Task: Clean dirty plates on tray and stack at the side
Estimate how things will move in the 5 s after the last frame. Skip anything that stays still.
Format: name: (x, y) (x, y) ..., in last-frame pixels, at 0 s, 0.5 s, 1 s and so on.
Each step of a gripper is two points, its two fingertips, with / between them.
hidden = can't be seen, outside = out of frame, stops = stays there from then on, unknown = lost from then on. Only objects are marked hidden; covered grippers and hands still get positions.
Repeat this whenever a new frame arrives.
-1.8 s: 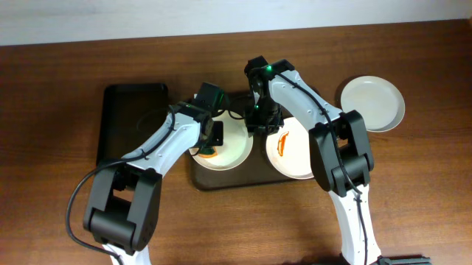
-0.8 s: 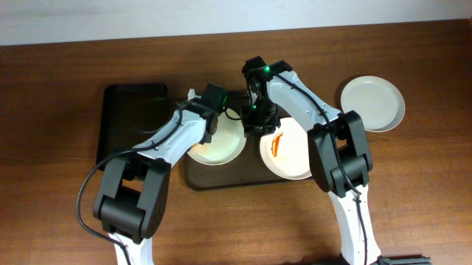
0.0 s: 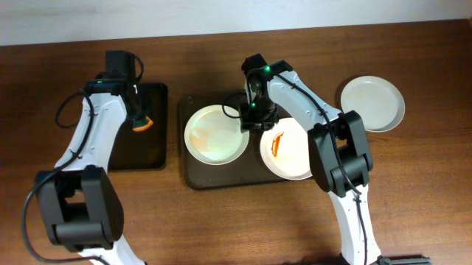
pale green plate: (217, 135) (217, 135) (217, 135) (217, 135) (228, 120) (256, 93) (242, 90) (279, 87) (400, 69) hidden hidden
green and orange sponge: (142, 120) (146, 137) (145, 131) stops
robot's left gripper: (138, 113)/(138, 113) (138, 133)/(150, 131) (116, 112)/(151, 106) stops
robot's right gripper: (243, 132)/(256, 131) (243, 131)/(255, 131) (237, 134)/(249, 132) (244, 137)/(251, 135) (257, 115)/(257, 115) (282, 75)/(282, 75) (261, 77)/(261, 77) (323, 73)/(323, 73) (433, 88)/(433, 88) (383, 100)/(407, 117) (344, 115)/(371, 126)

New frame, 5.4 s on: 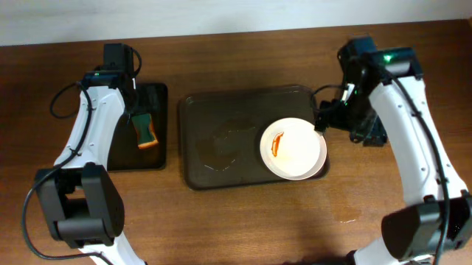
pinkish white plate: (293, 149) (293, 149) (292, 149) (292, 149) (275, 149) (258, 149) (258, 149) (257, 149) (254, 149) stops
robot's left gripper: (115, 112)/(150, 105) (115, 112)/(150, 105) (115, 112)/(150, 105) (115, 112)/(150, 105) (115, 112)/(150, 105) (115, 112)/(150, 105) (115, 112)/(150, 105) (131, 112)/(164, 104) (157, 118)/(189, 112) (135, 139)/(164, 133) (135, 141)/(152, 136)
robot's right gripper: (322, 136)/(363, 144) (315, 154)/(331, 159) (313, 159)/(329, 163) (308, 163)/(323, 167) (275, 171)/(293, 172) (284, 146)/(302, 148) (287, 153)/(292, 154) (285, 155)/(294, 157) (283, 153)/(283, 153) stops

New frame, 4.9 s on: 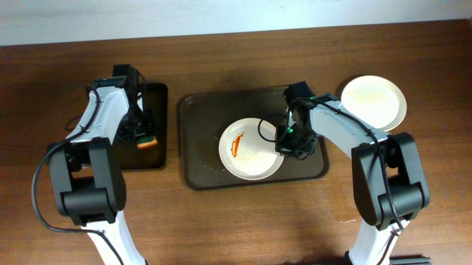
green and orange sponge: (145, 132) (145, 135) (145, 133) (143, 131) (145, 133) (144, 135) (143, 137) (142, 136) (141, 135) (143, 136) (130, 104)
robot's left gripper: (134, 141)/(153, 137) (148, 143)/(149, 143) (136, 132)/(156, 127) (130, 131)/(159, 124) (134, 136)/(155, 131) (142, 138)/(149, 136) (144, 145)/(145, 144) (131, 136)/(157, 130) (143, 124)/(145, 123) (145, 137)/(147, 136) (131, 98)/(131, 98)

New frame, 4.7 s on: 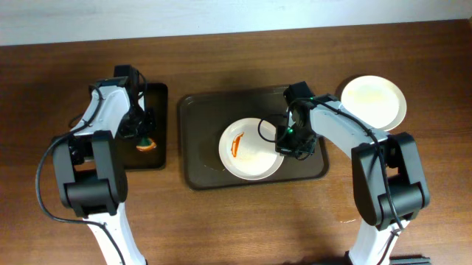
pinkish white plate: (251, 149) (252, 149) (252, 149) (251, 149) (243, 147) stops
green and orange sponge: (145, 138) (121, 82) (131, 103) (137, 132) (173, 115) (212, 118) (234, 136) (239, 144) (238, 145) (238, 147) (243, 149)
robot's left gripper: (146, 138)/(146, 138) (122, 75)/(122, 75) (131, 94)/(131, 94) (140, 130)/(140, 130) (154, 77)/(154, 77) (217, 116)/(217, 116) (239, 132)/(240, 132) (235, 134)/(250, 135) (237, 140)/(250, 142) (240, 149)/(240, 149) (247, 148)/(247, 148)
robot's right gripper: (283, 156)/(284, 156) (283, 157)/(284, 157) (283, 156)/(284, 156) (282, 155)/(283, 155) (272, 151)/(273, 151) (271, 147)/(271, 147) (272, 148)/(272, 148) stops

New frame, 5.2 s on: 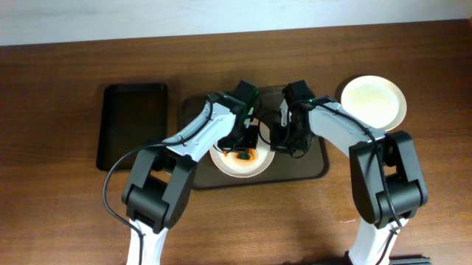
robot's left gripper: (245, 152)/(245, 152) (211, 138)/(211, 138) (235, 123)/(235, 123) (242, 146)/(242, 146) (221, 137)/(222, 137) (213, 129)/(213, 129) (211, 128)/(211, 128) (224, 124)/(224, 124) (239, 159)/(239, 159) (208, 148)/(208, 148) (184, 105)/(184, 105)

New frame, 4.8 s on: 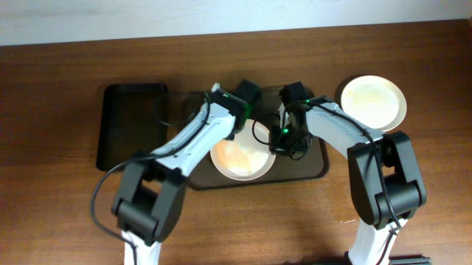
pinkish white plate: (243, 149) (246, 146) (255, 116) (261, 108) (265, 100) (300, 87) (354, 76) (380, 100) (375, 103) stops
green and orange sponge: hidden (136, 118) (134, 133) stops
robot's left gripper: (204, 128)/(204, 128) (133, 115)/(133, 115) (122, 125)/(136, 123) (116, 132)/(149, 127) stops
robot's right gripper: (275, 154)/(275, 154) (277, 149)/(277, 149) (290, 114)/(290, 114) (285, 110)/(285, 110) (282, 90)/(282, 90) (287, 89)/(287, 89) (417, 94)/(417, 94) (414, 115)/(417, 118) (378, 115)/(391, 133) (376, 166)/(414, 187) (366, 206)/(411, 221)

